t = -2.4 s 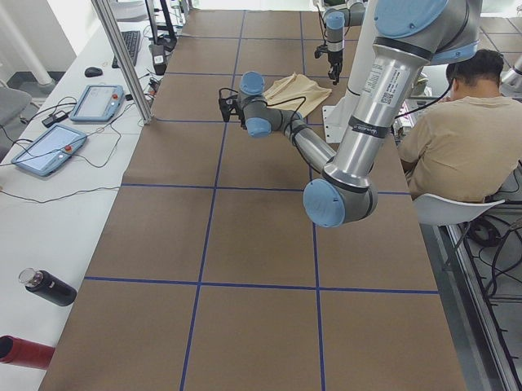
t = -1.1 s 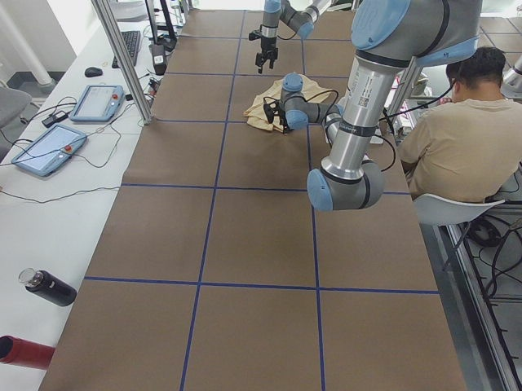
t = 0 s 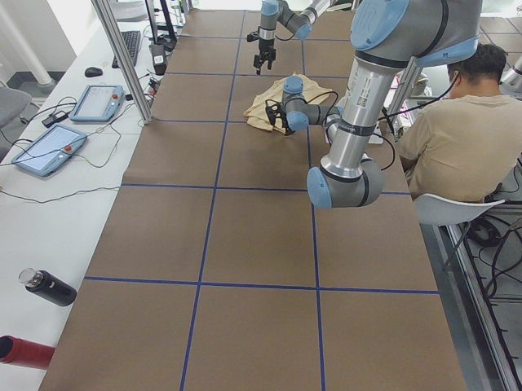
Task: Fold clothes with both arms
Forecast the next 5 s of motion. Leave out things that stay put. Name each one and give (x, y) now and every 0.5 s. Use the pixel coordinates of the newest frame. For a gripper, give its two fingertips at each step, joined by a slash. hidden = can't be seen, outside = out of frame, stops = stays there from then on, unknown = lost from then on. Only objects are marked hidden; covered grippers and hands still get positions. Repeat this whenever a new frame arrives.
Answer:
pale yellow shirt: (285, 102) (285, 102) (280, 106) (263, 118) (245, 130) (241, 133) stops
robot's left gripper: (287, 135)/(284, 127) (286, 134)/(285, 130) (272, 128)/(272, 128) (223, 138)/(223, 138) (192, 143)/(192, 141) (184, 144)/(184, 135) stops
robot's right gripper: (260, 74)/(270, 69) (259, 74)/(269, 69) (258, 73)/(268, 69) (257, 73)/(267, 68) (257, 81)/(268, 77) (268, 100)/(281, 97) (272, 111)/(286, 109) (276, 116)/(290, 113) (277, 119)/(289, 116) (279, 119)/(288, 117) (283, 118)/(284, 118)

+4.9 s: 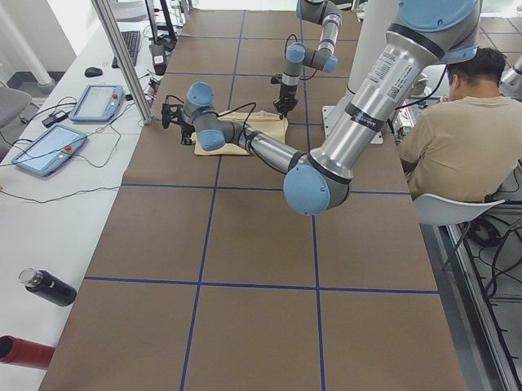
pale yellow shirt: (241, 133) (242, 132) (242, 132) (243, 132) (243, 132) (244, 132) (244, 132) (244, 132) (246, 131) (248, 130) (257, 127)
robot's left gripper: (184, 143)/(184, 134) (184, 143)/(184, 133) (192, 141)/(192, 131) (249, 142)/(245, 132) (277, 144)/(272, 135) (288, 148)/(282, 139) (294, 149)/(290, 142) (292, 146)/(292, 145) (292, 143)/(291, 143) (296, 139)/(296, 139) (304, 127)/(304, 127)
robot's right gripper: (282, 118)/(284, 118) (283, 115)/(284, 115) (284, 112)/(285, 112) (285, 112)/(286, 112) (286, 112)/(287, 111) (286, 110)/(287, 110) (287, 110)/(287, 110) (287, 110)/(288, 110) (287, 109)/(288, 109) (290, 104)/(291, 104) (299, 96)/(300, 96)

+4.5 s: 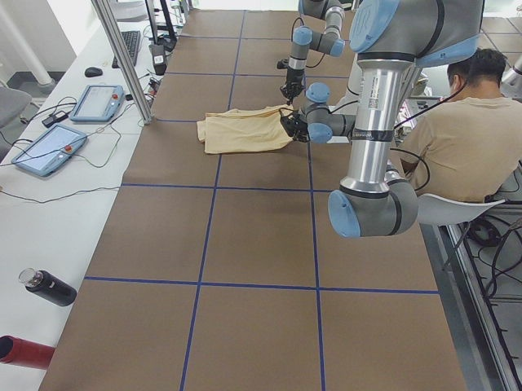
robot's left gripper: (296, 139)/(296, 139) (304, 127)/(304, 127) (284, 121)/(284, 121) (250, 125)/(250, 125) (229, 136)/(229, 136) (223, 143)/(222, 142) (218, 146)/(218, 145) (208, 152)/(206, 144) (196, 162)/(197, 153) (182, 192)/(189, 177) (164, 239)/(181, 218)
robot's right gripper: (290, 104)/(291, 104) (299, 96)/(300, 96) (282, 90)/(283, 90) (253, 94)/(255, 94) (231, 100)/(232, 100) (223, 106)/(224, 105) (220, 108)/(221, 108) (203, 99)/(214, 95) (198, 75)/(210, 69) (205, 42)/(213, 35) (226, 15)/(229, 7)

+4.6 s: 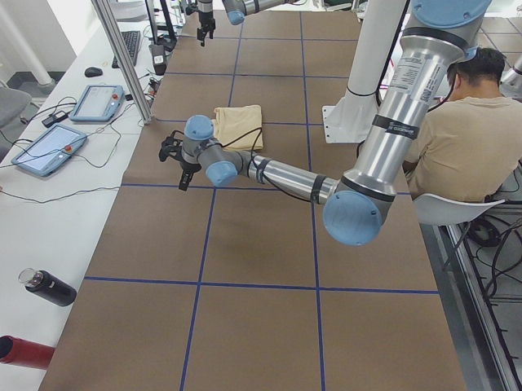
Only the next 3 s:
robot's left gripper: (176, 204)/(187, 185) (162, 252)/(180, 229) (167, 274)/(186, 250) (169, 272)/(188, 249) (172, 272)/(191, 248) (177, 265)/(193, 240) (184, 262)/(199, 237)
robot's right gripper: (209, 33)/(215, 26) (233, 11)/(235, 3) (246, 6)/outside (248, 7)/(248, 0) (250, 9)/(251, 2) (256, 10)/(256, 3) (258, 6)/outside

